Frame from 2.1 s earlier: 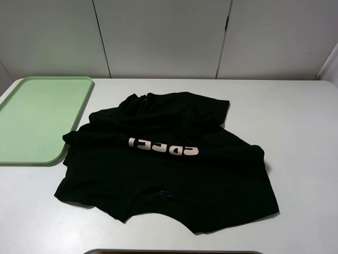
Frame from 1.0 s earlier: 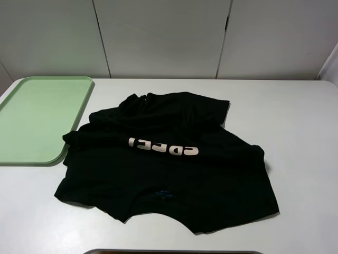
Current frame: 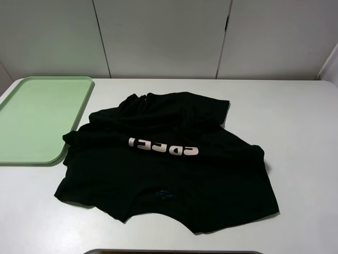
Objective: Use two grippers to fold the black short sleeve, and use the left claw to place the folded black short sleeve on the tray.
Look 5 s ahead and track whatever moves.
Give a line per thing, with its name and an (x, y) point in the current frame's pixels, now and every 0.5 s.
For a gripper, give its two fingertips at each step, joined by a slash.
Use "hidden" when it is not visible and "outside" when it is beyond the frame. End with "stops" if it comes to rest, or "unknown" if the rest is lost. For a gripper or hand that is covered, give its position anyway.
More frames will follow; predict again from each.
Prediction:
left gripper: outside outside outside (22, 109)/(29, 162) (41, 125)/(50, 163) (59, 137)/(68, 163) (75, 135)/(77, 161) (91, 134)/(91, 159) (95, 132)/(94, 156) (95, 134)/(93, 158) (95, 136)/(93, 160)
right gripper: outside outside outside (284, 93)/(259, 138) (266, 121)/(259, 155) (251, 142)/(257, 168) (246, 146)/(252, 171) (241, 151)/(247, 175) (236, 153)/(242, 176) (236, 155)/(241, 178) (240, 159)/(246, 182)

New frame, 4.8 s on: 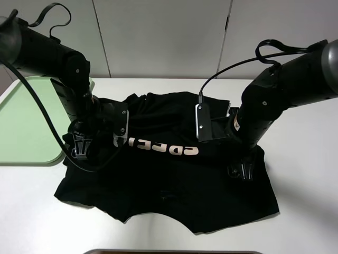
black short-sleeve shirt: (167, 163) (167, 163) (167, 163) (167, 163) (167, 163) (168, 164) (168, 163) (168, 160) (173, 143) (177, 116) (174, 93)
left gripper: (96, 137)/(93, 160) (95, 136)/(92, 159) (95, 138)/(92, 158) (94, 149)/(92, 156) (93, 152)/(92, 156) (94, 151)/(94, 155) (91, 148)/(91, 152) (81, 143)/(81, 147) (66, 118)/(65, 123) (39, 101)/(38, 106) outside
right gripper: (236, 157)/(242, 179) (244, 161)/(250, 184) (243, 162)/(249, 185) (244, 168)/(249, 185) (248, 180)/(250, 185) (248, 180)/(250, 185) (250, 177)/(251, 181) (253, 167)/(254, 172) (269, 156)/(270, 162) (290, 130)/(292, 136) outside

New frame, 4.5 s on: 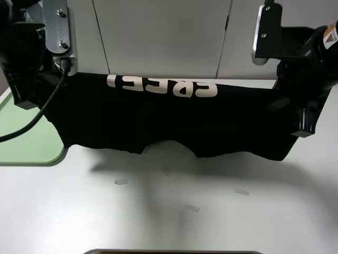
black short-sleeve shirt: (177, 115) (174, 92) (172, 69) (170, 59) (172, 72) (172, 83) (176, 86) (173, 85) (173, 92) (170, 94) (180, 92)

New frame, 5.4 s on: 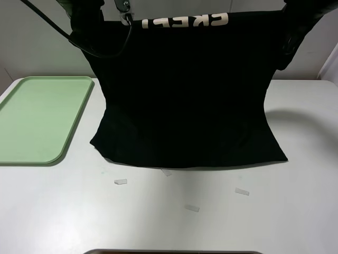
black short-sleeve shirt: (189, 90) (190, 100) (192, 111) (192, 118) (192, 123) (192, 129) (191, 133) (191, 135) stops
left gripper: (97, 53)/(100, 55) (104, 66)/(107, 67) (110, 78)/(113, 80) (112, 89)/(116, 90) (112, 97)/(116, 98) (112, 106)/(116, 106) (110, 111)/(114, 111) (104, 111)/(114, 117) (92, 97)/(116, 114) (80, 73)/(109, 90) (29, 38)/(44, 57)
right gripper: (286, 52)/(283, 54) (281, 66)/(278, 68) (277, 81)/(274, 82) (274, 89)/(271, 91) (273, 95)/(269, 96) (271, 101)/(268, 102) (272, 118)/(269, 120) (279, 129)/(272, 129) (294, 116)/(277, 114) (297, 101)/(275, 99) (289, 99)/(267, 98)

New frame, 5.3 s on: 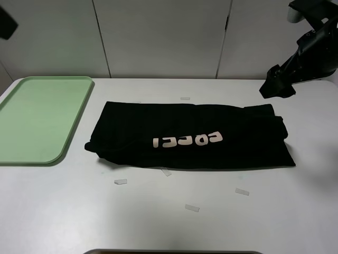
right gripper: (285, 97)/(262, 97) (282, 95)/(259, 95) (281, 95)/(259, 94) (280, 93)/(258, 94) (279, 91)/(257, 92) (290, 85)/(253, 91) (284, 97)/(246, 103) (282, 113)/(247, 120) (284, 129)/(251, 136) (285, 135)/(253, 142) (271, 132)/(238, 138)

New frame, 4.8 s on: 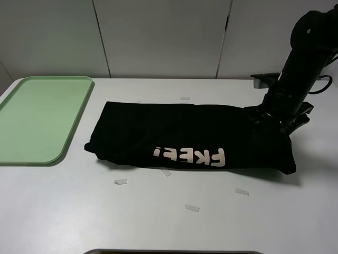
right gripper: (286, 135)/(255, 141) (255, 129)/(220, 136) (239, 139)/(206, 150) (236, 144)/(203, 157) (264, 133)/(229, 138) (300, 124)/(264, 118) (299, 141)/(267, 132) (292, 143)/(263, 134) (286, 141)/(261, 133) (275, 139)/(262, 134) (269, 137)/(265, 135)

